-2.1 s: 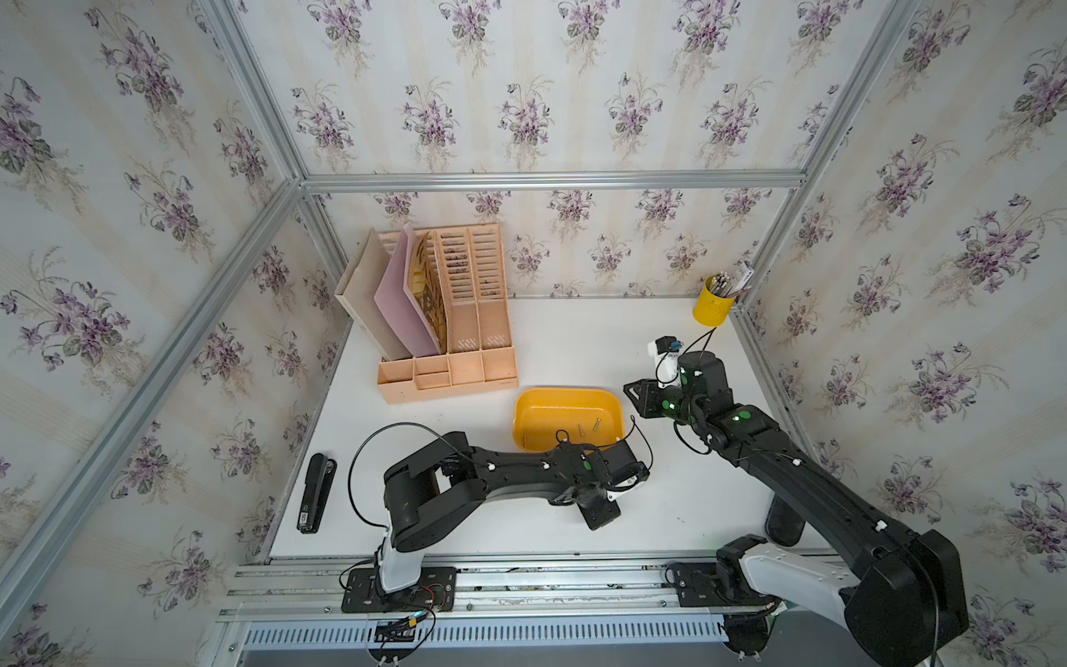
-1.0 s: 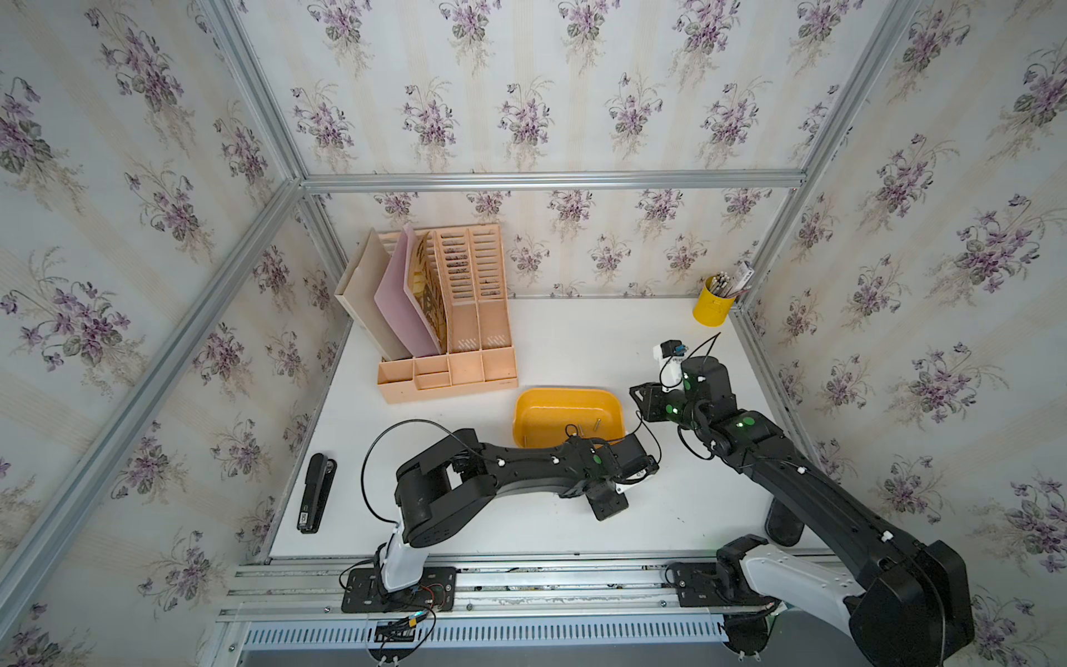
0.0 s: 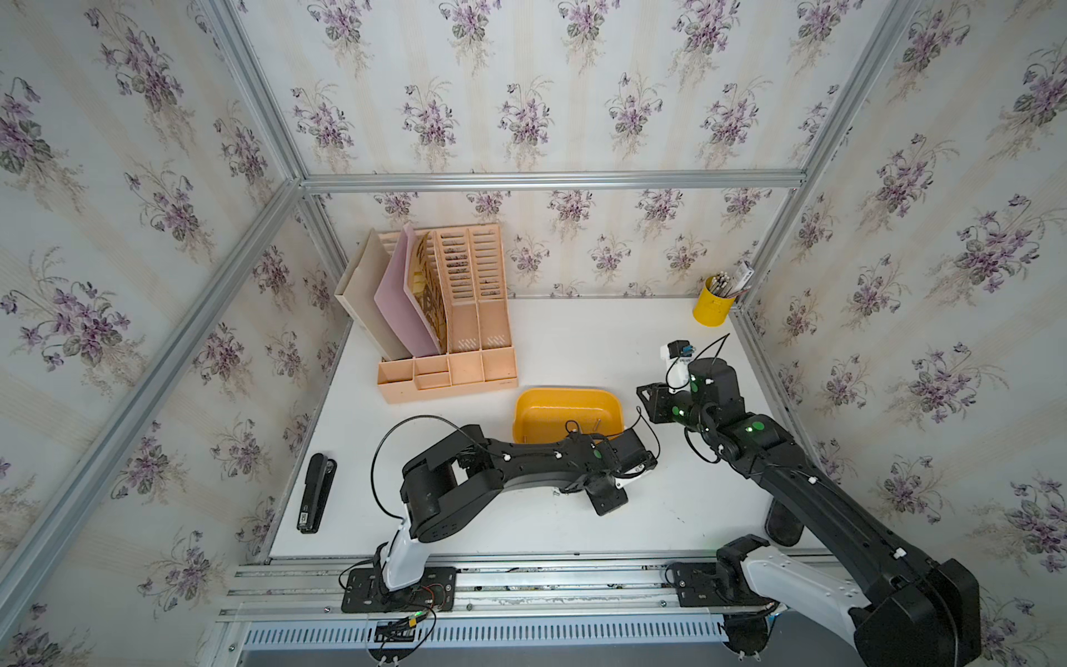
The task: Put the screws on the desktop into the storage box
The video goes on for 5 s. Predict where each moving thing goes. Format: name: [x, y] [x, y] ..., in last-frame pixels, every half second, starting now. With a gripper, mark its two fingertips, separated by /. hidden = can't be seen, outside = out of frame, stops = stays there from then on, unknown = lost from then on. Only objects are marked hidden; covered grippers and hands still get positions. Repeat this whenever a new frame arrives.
robot's left gripper: [607, 494]/[611, 501] [604, 499]/[604, 500] [596, 450]/[597, 451] [565, 429]/[567, 431] [559, 431]/[563, 435] [541, 404]/[557, 414] [506, 415]/[532, 429] [492, 423]/[519, 436] [491, 428]/[518, 441] stops
robot's right gripper: [638, 390]/[648, 389] [646, 384]/[656, 384] [644, 389]/[654, 389] [609, 439]/[616, 435] [589, 482]/[596, 477] [577, 494]/[584, 488] [561, 494]/[569, 487] [564, 494]/[569, 489] stops

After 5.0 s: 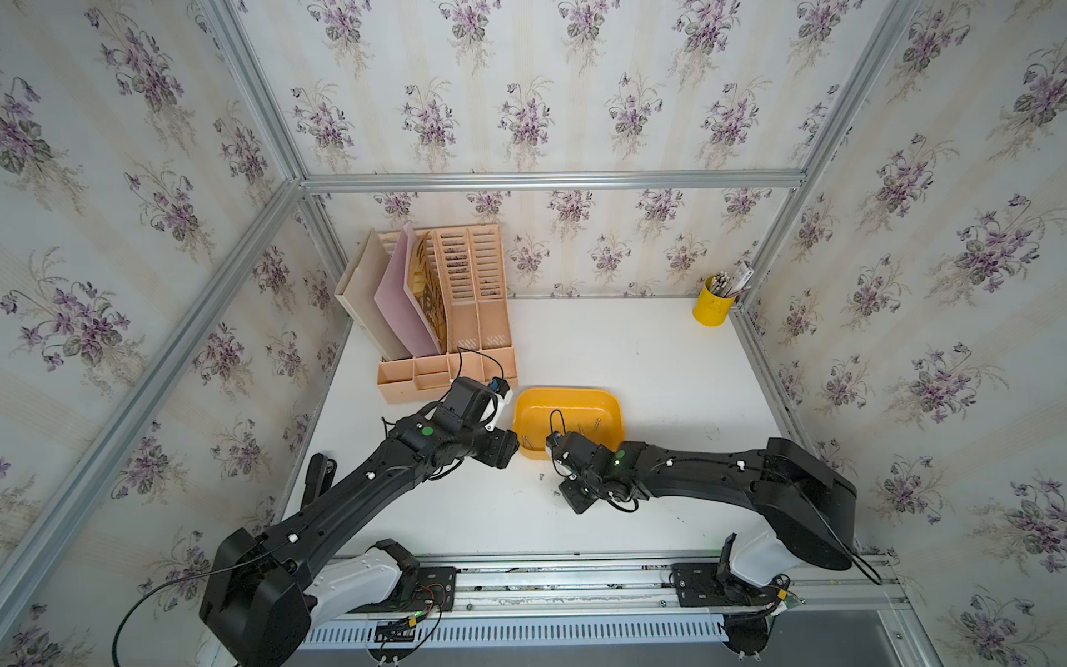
robot's left gripper: [490, 434]/[518, 446] [499, 442]/[524, 454] [530, 490]/[551, 506] [544, 497]/[564, 513] [547, 491]/[566, 505] stops
robot's right gripper: [569, 489]/[571, 488] [574, 425]/[575, 424] [579, 416]/[581, 415] [580, 423]/[585, 421] [581, 415]/[586, 413] [585, 412]/[590, 410] stops

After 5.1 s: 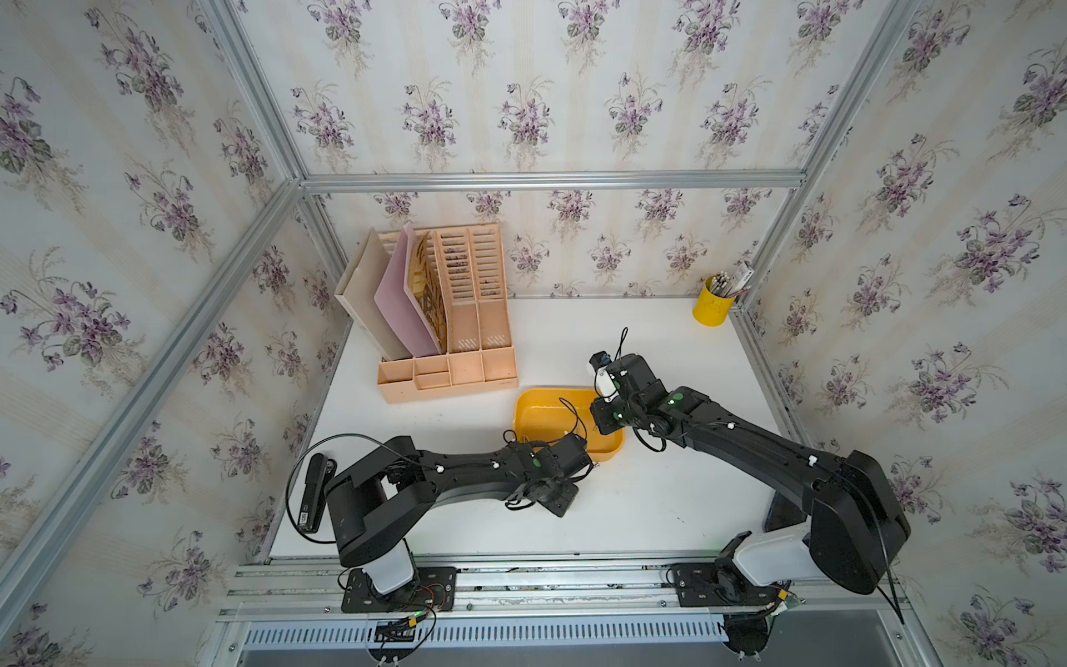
robot's left gripper: [553, 494]/[563, 501] [549, 496]/[562, 505] [552, 498]/[562, 505] [551, 499]/[559, 505] [553, 500]/[557, 502] [554, 489]/[558, 492] [526, 450]/[536, 455] [503, 455]/[527, 464] [488, 447]/[516, 454] stops
robot's right gripper: [591, 410]/[596, 407] [592, 412]/[597, 410] [592, 411]/[597, 408] [592, 409]/[598, 407] [592, 410]/[597, 407] [597, 411]/[603, 409] [587, 465]/[593, 462] [563, 521]/[573, 510] [548, 515]/[560, 504] [546, 507]/[555, 497] [550, 501]/[554, 496]

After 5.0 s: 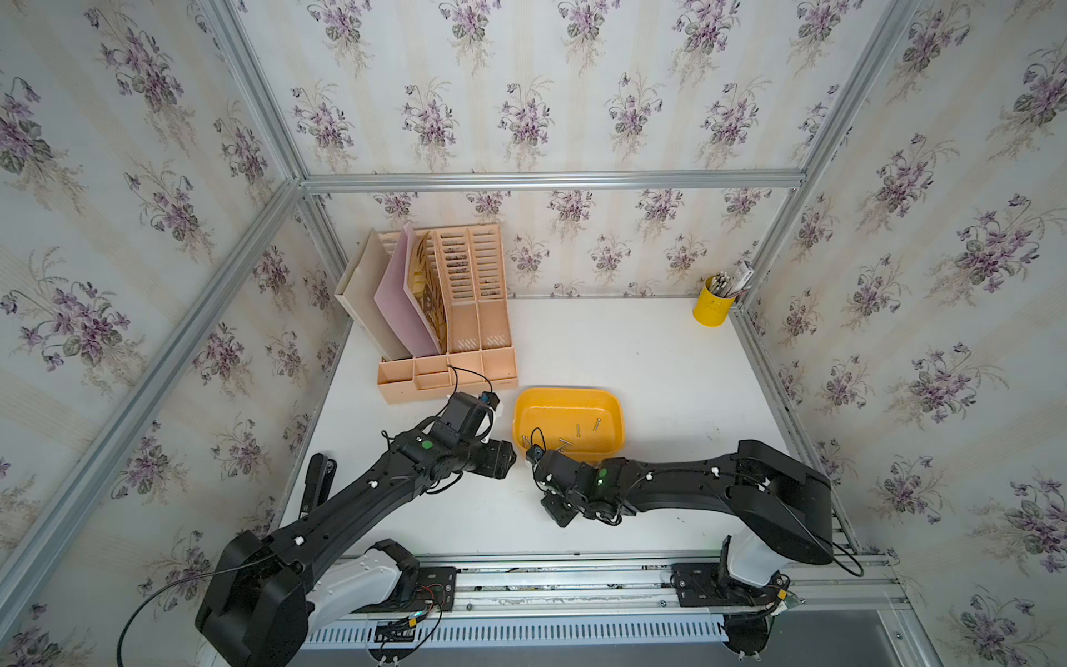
robot's left gripper: [487, 452]/[515, 458] [488, 452]/[515, 458] [492, 462]/[518, 468] [517, 477]/[541, 487] [524, 475]/[546, 484] [532, 472]/[550, 480] [537, 473]/[547, 478] [543, 476]/[546, 478] [550, 462]/[554, 464] [549, 426]/[553, 427] [544, 427]/[552, 431]
robot's right gripper: [550, 501]/[554, 496] [551, 497]/[552, 496] [552, 435]/[554, 433] [561, 424]/[566, 421] [566, 422]/[573, 418] [576, 413]/[583, 409] [581, 409]/[588, 405] [584, 406]/[591, 403] [595, 413]/[602, 410] [614, 456]/[620, 454] [623, 476]/[636, 475]

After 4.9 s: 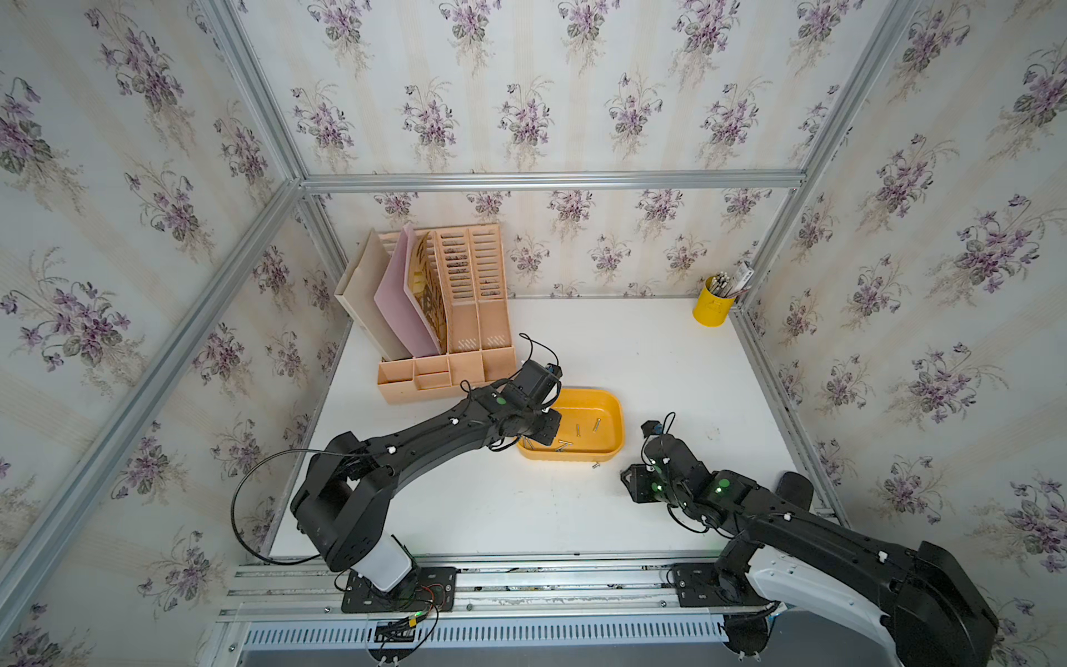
robot's left gripper: [546, 423]/[554, 426] [533, 437]/[544, 441] [532, 438]/[544, 443] [531, 439]/[543, 445] [529, 442]/[542, 448] [531, 445]/[544, 451] [539, 455]/[555, 462] [543, 442]/[561, 450] [534, 438]/[553, 447] [524, 439]/[544, 447] [518, 441]/[540, 450]
robot's right gripper: [622, 477]/[634, 476] [617, 473]/[629, 472] [618, 479]/[629, 478] [617, 476]/[624, 475] [620, 477]/[624, 476] [610, 444]/[614, 443] [579, 426]/[585, 424] [609, 450]/[620, 448] [611, 482]/[626, 479] [596, 473]/[611, 470] [595, 470]/[604, 467]

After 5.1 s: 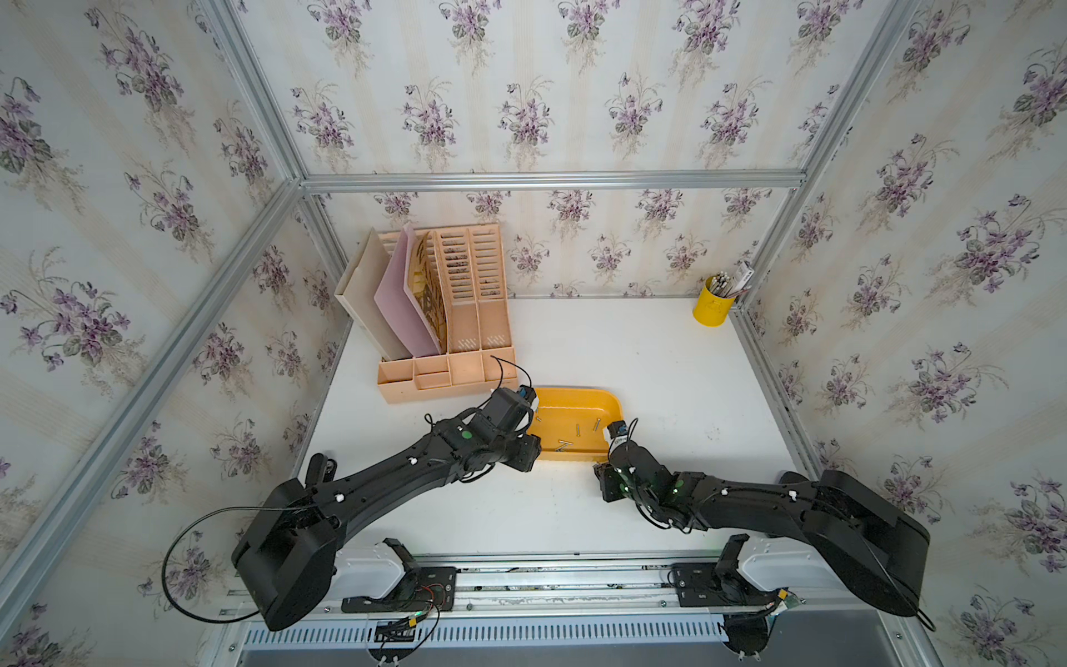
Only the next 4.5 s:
small metal screw: [597, 465] [597, 465] [597, 465] hidden hidden hidden hidden hidden [592, 415] [592, 415]
robot's left gripper: [518, 442]/[539, 450] [517, 442]/[539, 450] [516, 443]/[538, 452] [515, 442]/[537, 451] [515, 443]/[538, 451] [513, 445]/[537, 454] [513, 445]/[537, 454] [508, 436]/[535, 446] [475, 402]/[514, 409] [406, 392]/[447, 397]
robot's right gripper: [596, 470]/[605, 468] [597, 467]/[601, 466] [600, 467]/[601, 467] [603, 466]/[608, 465] [596, 471]/[608, 468] [595, 465]/[601, 464] [600, 466]/[601, 465] [587, 434]/[588, 433] [575, 415]/[585, 412] [665, 359]/[688, 361]

